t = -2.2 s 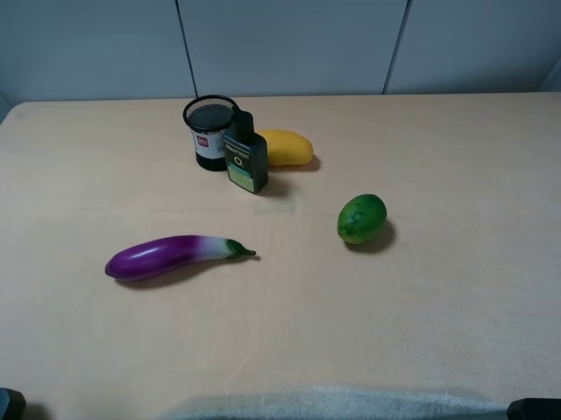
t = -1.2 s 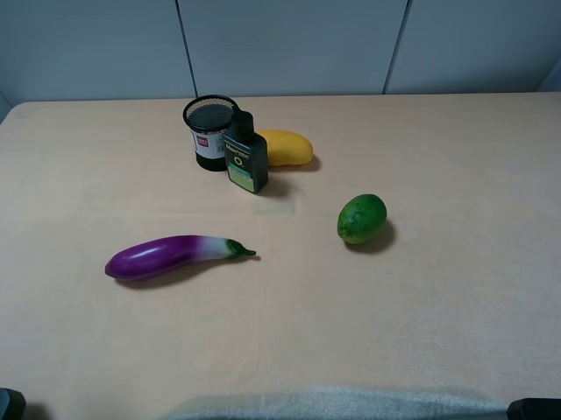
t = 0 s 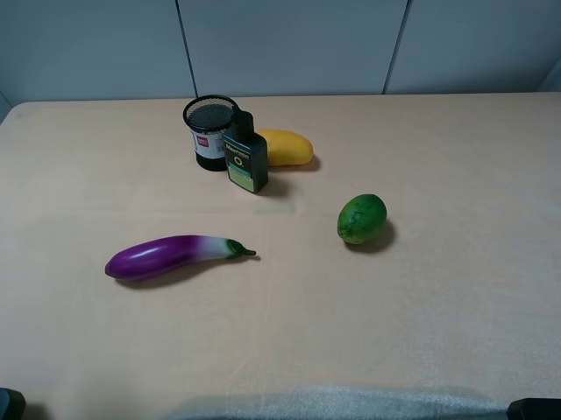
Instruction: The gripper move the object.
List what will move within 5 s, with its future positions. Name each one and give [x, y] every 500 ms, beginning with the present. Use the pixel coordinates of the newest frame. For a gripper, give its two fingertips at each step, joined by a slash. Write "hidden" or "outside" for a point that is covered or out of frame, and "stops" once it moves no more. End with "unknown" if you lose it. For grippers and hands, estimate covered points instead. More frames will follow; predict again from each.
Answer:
black gripper: outside outside outside [77, 255]/[55, 208] [111, 271]/[103, 221] [136, 276]/[132, 228] [157, 277]/[151, 231] [171, 276]/[165, 232] [176, 275]/[170, 232] stops

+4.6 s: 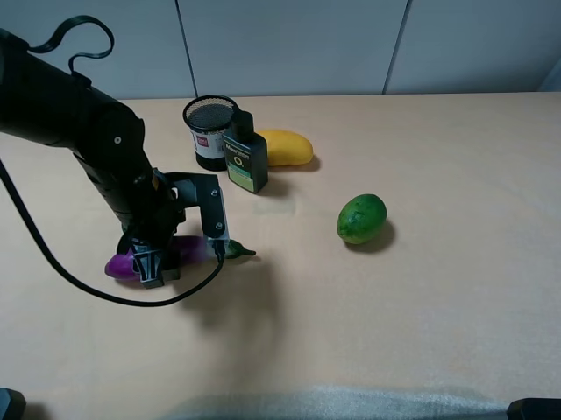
purple eggplant: [174, 255] [174, 255] [173, 255] [169, 253] [153, 234] [151, 192] [129, 166] [130, 160] [132, 153] [141, 154] [155, 160]
black gripper: [177, 276]/[171, 234] [177, 279]/[172, 235] [177, 273]/[171, 238] [175, 265]/[167, 238] [168, 241]/[143, 222] [172, 206]/[134, 193] [151, 178]/[110, 171] [151, 170]/[112, 164] [151, 163]/[114, 156] [159, 162]/[124, 156] [172, 168]/[140, 162]

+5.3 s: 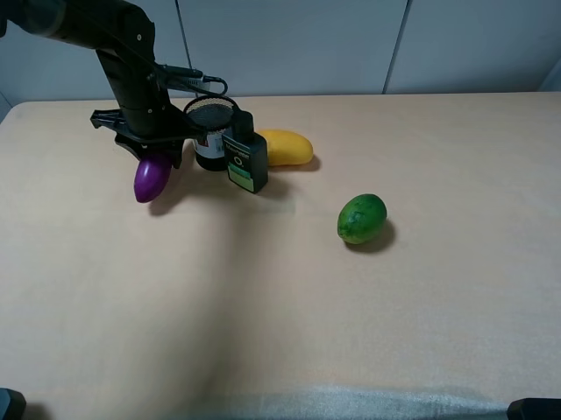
black gripper: [177, 168]/[146, 161] [177, 176]/[145, 168] [176, 176]/[143, 169] [175, 177]/[142, 170] [177, 178]/[134, 169] [177, 162]/[131, 154] [164, 110]/[112, 103] [112, 50]/[55, 42] [53, 27]/[0, 19] outside outside

